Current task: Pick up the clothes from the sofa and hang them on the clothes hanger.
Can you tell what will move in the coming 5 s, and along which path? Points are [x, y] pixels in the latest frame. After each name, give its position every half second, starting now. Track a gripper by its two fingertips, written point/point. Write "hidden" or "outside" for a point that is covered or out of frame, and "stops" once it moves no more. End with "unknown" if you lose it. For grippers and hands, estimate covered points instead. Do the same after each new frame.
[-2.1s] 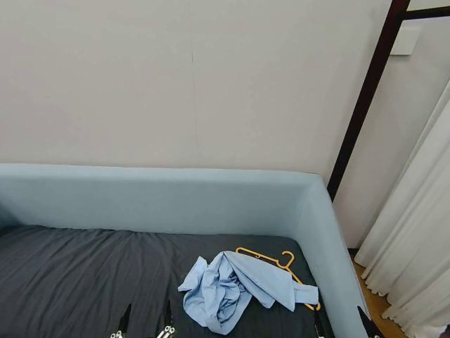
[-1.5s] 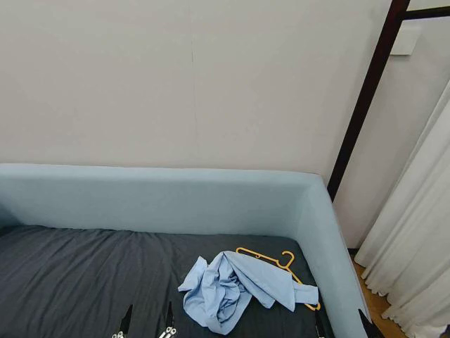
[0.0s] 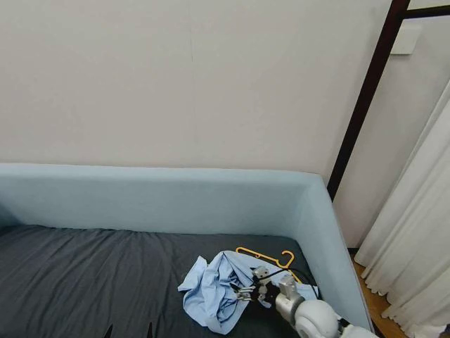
light blue shirt: [238, 287] [238, 287] [238, 287] [230, 278] [218, 262] [205, 247] [208, 259] [237, 280] [248, 287] stops
robot's left gripper: [112, 329]/[148, 326] [107, 333]/[144, 329] [104, 336]/[142, 331] [100, 334]/[138, 326] [108, 332]/[145, 325] [105, 337]/[143, 330] [107, 336]/[145, 330] outside/[149, 333] outside/[151, 334] stops
robot's right gripper: [248, 269]/[230, 283] [239, 275]/[221, 285] [234, 287]/[226, 291] [232, 289]/[232, 289] [224, 247]/[224, 247] [213, 194]/[213, 194] [219, 204]/[218, 203] [286, 249]/[286, 249] [292, 273]/[284, 271] [316, 286]/[292, 289] [299, 285]/[286, 304]

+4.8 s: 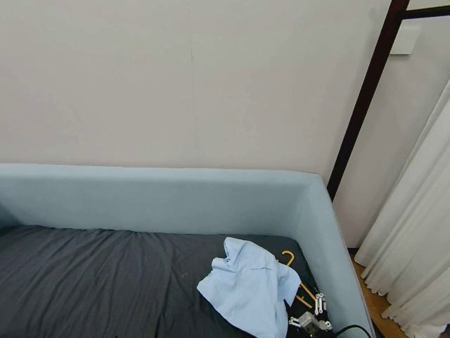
light blue shirt: [250, 287] [250, 287] [250, 287] [250, 287] [249, 287] [249, 286] [248, 279] [248, 270] [249, 264] [249, 258] [248, 254]
robot's left gripper: outside/[154, 335] outside/[154, 337] outside outside outside outside outside outside outside [147, 321]/[180, 330] [191, 290]/[217, 302]
robot's right gripper: [306, 283]/[287, 299] [305, 286]/[294, 304] [306, 298]/[299, 317] [292, 294]/[285, 312] [278, 300]/[275, 311] [276, 303]/[275, 306] [275, 280]/[275, 280] [271, 239]/[271, 239] [275, 215]/[275, 215] [271, 203]/[271, 203] [273, 192]/[273, 192]

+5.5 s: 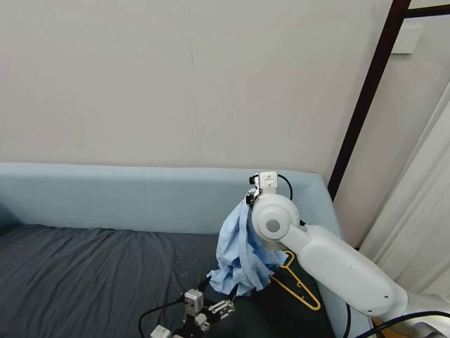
light blue shirt: [246, 251] [247, 252] [249, 252] [251, 252] [253, 251] [250, 248] [229, 224] [219, 196] [214, 175] [199, 176] [201, 232]
robot's left gripper: [211, 278]/[235, 285] [241, 280]/[264, 281] [250, 286]/[272, 286] [258, 289]/[277, 288] [264, 286]/[270, 286] [258, 277]/[258, 277] [204, 207]/[205, 207] [181, 148]/[181, 148] [167, 115]/[167, 115] [135, 124]/[136, 124] [123, 135]/[124, 135]
robot's right gripper: [258, 192]/[258, 192] [264, 194]/[264, 194] [271, 198]/[271, 198] [276, 199]/[276, 199] [282, 202]/[282, 202] [283, 205]/[283, 205] [273, 185]/[273, 185] [267, 144]/[267, 144] [258, 108]/[258, 108] [251, 107]/[251, 107] [272, 143]/[272, 143]

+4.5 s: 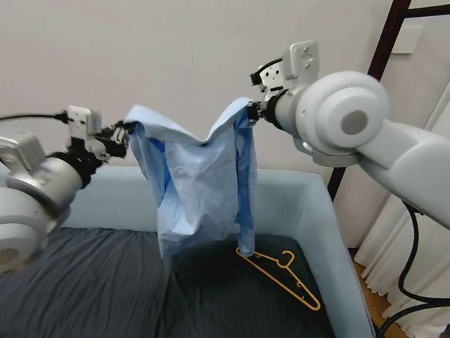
light blue shirt: [199, 176] [201, 232] [207, 279] [207, 286] [207, 289] [209, 291] [211, 293] stops
yellow plastic hanger: [281, 277] [281, 277] [281, 277] [281, 277] [281, 277] [281, 277] [281, 277] [281, 277] [281, 275] [282, 266] [283, 257]
robot's left gripper: [135, 124]/[136, 124] [123, 135]/[124, 135] [159, 209]/[159, 209] [157, 225]/[157, 225] [162, 230]/[162, 230] [168, 233]/[168, 233] [177, 235]/[177, 235] stops
robot's right gripper: [251, 107]/[251, 107] [272, 143]/[272, 143] [245, 220]/[245, 220] [239, 223]/[239, 223] [244, 230]/[239, 231] [274, 245]/[256, 248] [298, 268]/[279, 273] [304, 271]/[287, 274] [296, 275]/[290, 276] [295, 274]/[294, 274] [297, 241]/[296, 242]

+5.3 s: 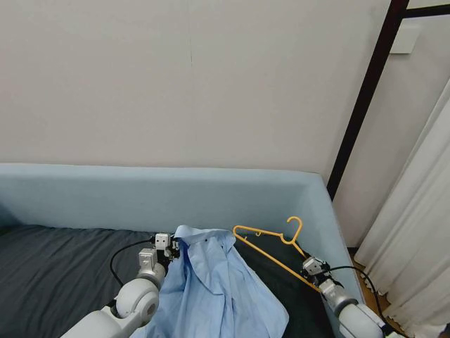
light blue shirt: [211, 294] [212, 294] [212, 295] [210, 293] [208, 291] [207, 285] [206, 282] stops
yellow plastic hanger: [283, 251] [253, 273] [234, 265] [237, 257] [236, 247] [236, 236] [234, 231] [230, 226] stops
robot's left gripper: [176, 235]/[176, 235] [180, 237]/[180, 237] [181, 240]/[181, 240] [196, 243]/[196, 243] [214, 246]/[214, 246] [213, 250]/[213, 250] [207, 262]/[219, 263] [171, 215]/[194, 228] [173, 191]/[183, 210] [199, 189]/[199, 209] [200, 206]/[198, 225]
robot's right gripper: [303, 252]/[302, 252] [274, 281]/[273, 282] [258, 270]/[258, 271] [258, 261]/[257, 262] [256, 249]/[255, 250] [257, 239]/[256, 240] [255, 230]/[254, 231] [253, 228]/[252, 228] [244, 224]/[243, 225] [254, 227]/[253, 228] [252, 224]/[251, 225]

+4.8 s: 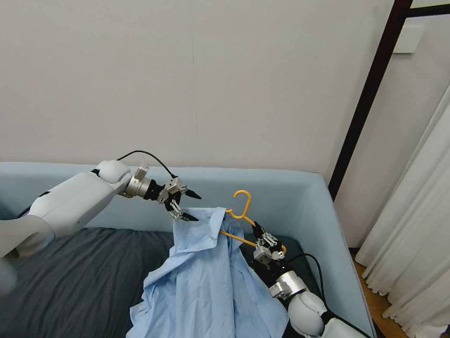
light blue shirt: [207, 281] [204, 280] [206, 282] [207, 284] [204, 283] [203, 285] [203, 293] stops
yellow plastic hanger: [233, 222] [229, 223] [236, 226] [240, 230] [229, 226] [216, 224] [205, 239] [205, 241] [205, 243] stops
robot's left gripper: [199, 200]/[197, 219] [208, 212]/[206, 227] [218, 220]/[217, 224] [223, 225]/[223, 226] [212, 221]/[212, 222] [197, 225]/[197, 226] [187, 242]/[187, 243] [187, 244]/[187, 245] [187, 245]/[187, 246] [185, 248]/[186, 250] [186, 249]/[186, 250]
robot's right gripper: [255, 224]/[254, 225] [251, 225]/[250, 226] [258, 228]/[257, 229] [262, 231]/[262, 232] [266, 231]/[255, 240] [284, 255]/[261, 270] [254, 275]/[233, 292] [239, 274]/[219, 283] [241, 283]/[222, 291] [246, 277]/[229, 281] [245, 276]/[229, 280]

